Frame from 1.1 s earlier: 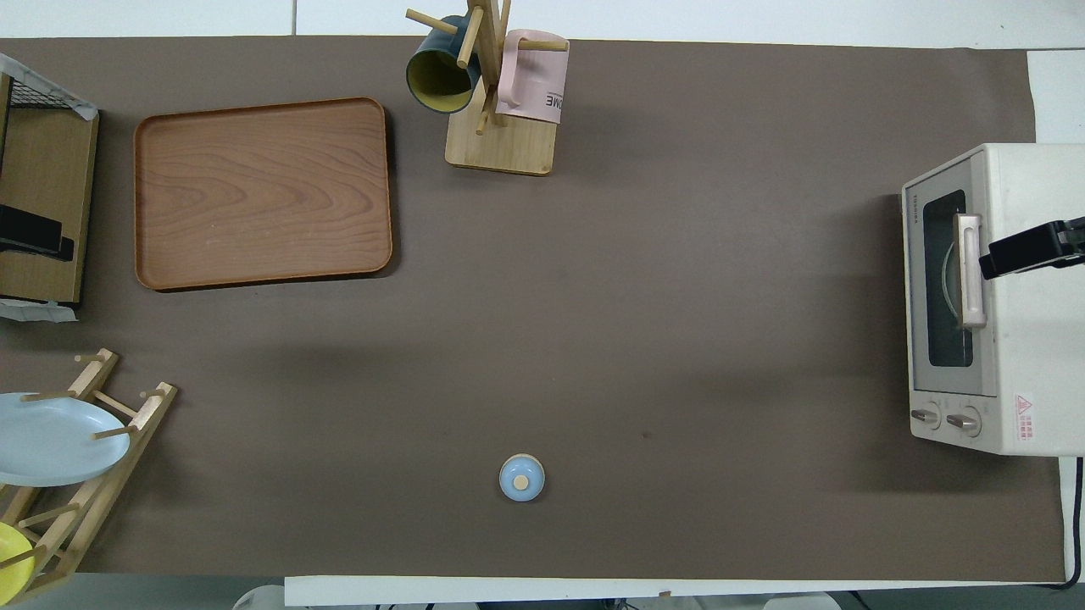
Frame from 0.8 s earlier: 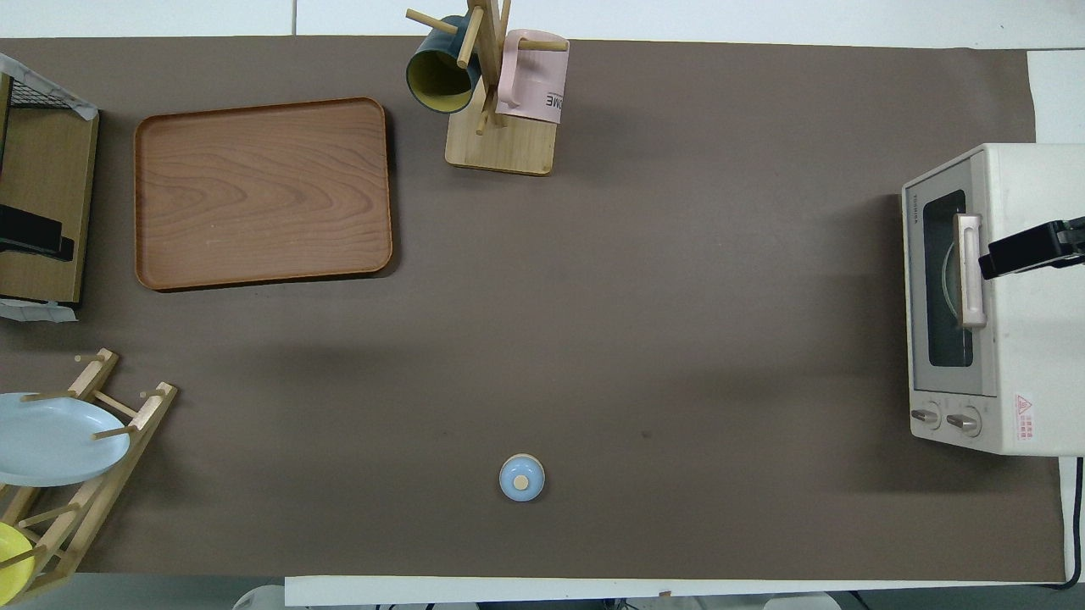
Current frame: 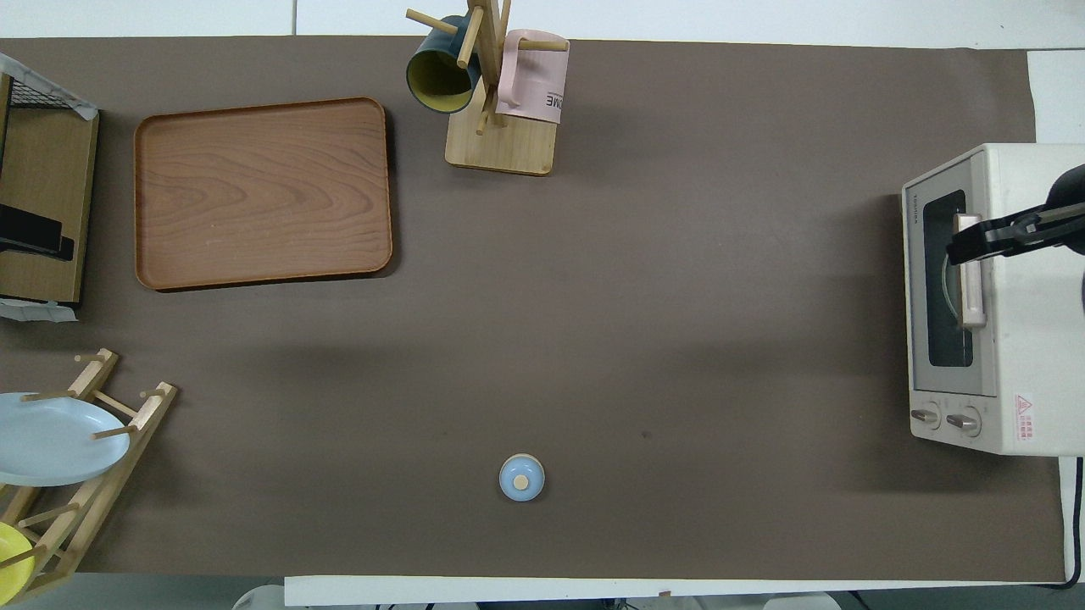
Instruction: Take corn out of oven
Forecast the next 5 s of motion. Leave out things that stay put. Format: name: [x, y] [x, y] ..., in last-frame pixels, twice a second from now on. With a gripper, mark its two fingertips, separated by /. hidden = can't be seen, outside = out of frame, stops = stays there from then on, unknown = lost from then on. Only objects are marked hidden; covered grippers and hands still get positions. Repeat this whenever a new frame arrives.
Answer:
oven door with glass window: [948, 274] [948, 274] [948, 274] [936, 275] [882, 281] [858, 288] stops
pale green plate: [982, 283] [982, 283] [982, 283] [982, 283] hidden [982, 283] [982, 283] hidden hidden [938, 268] [583, 303]
yellow corn cob: hidden hidden hidden hidden hidden [963, 288] [963, 288] hidden hidden hidden [595, 300]
robot's right gripper: [1007, 245]/[955, 255] [964, 268]/[964, 268] [975, 273]/[974, 273] [969, 277]/[968, 277] [836, 274]/[835, 274] [790, 265]/[789, 265] [824, 251]/[783, 257] [895, 276]/[850, 278] [883, 280]/[858, 283] [843, 272]/[839, 273] [600, 291]/[597, 291]

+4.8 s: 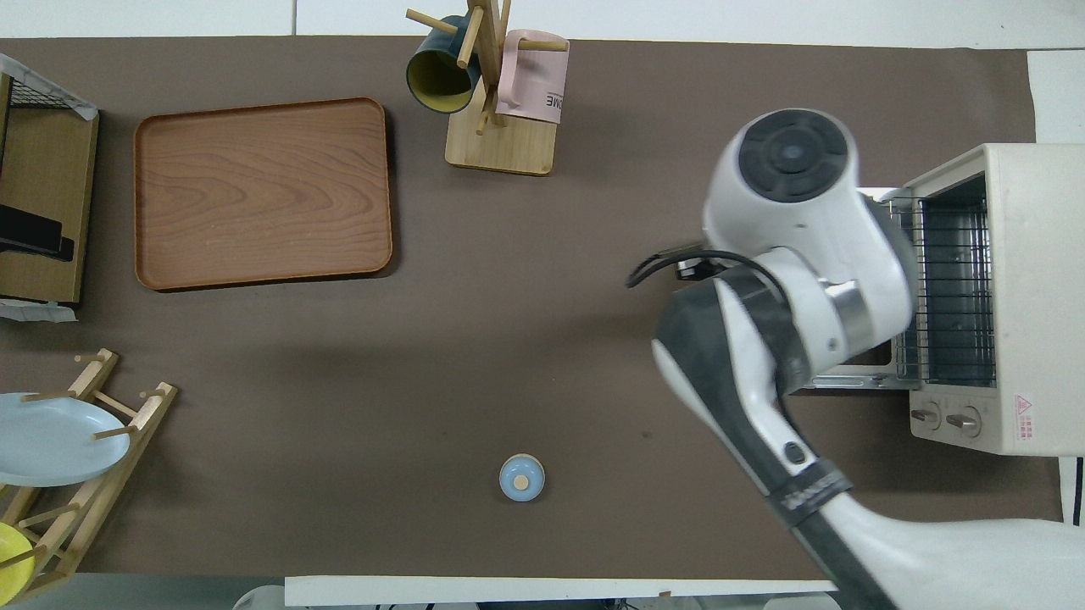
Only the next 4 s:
oven door with glass window: [856, 288] [856, 288] [856, 288] [856, 288] [856, 288] [856, 288] [859, 287] [873, 284] [907, 278]
pale green plate: hidden [578, 304] [548, 305] [524, 307] stops
yellow corn cob: hidden [589, 300] [549, 304] [522, 307] [532, 307] [530, 302] [395, 248] [251, 189] [278, 191]
robot's left gripper: [65, 250]/outside [65, 250]/outside [76, 255]/outside [368, 287]/[296, 290] [514, 298]/[453, 306] [546, 299]/[504, 306] [407, 227]/[371, 237] [280, 182]/[240, 186] [183, 176]/[102, 184]
robot's right gripper: [721, 273]/[718, 274] [500, 301]/[498, 301] [456, 292]/[442, 287] [612, 210]/[588, 207] [748, 249]/[748, 249] [771, 270]/[771, 270] [788, 277]/[787, 277] [808, 273]/[808, 273] [927, 260]/[916, 262]

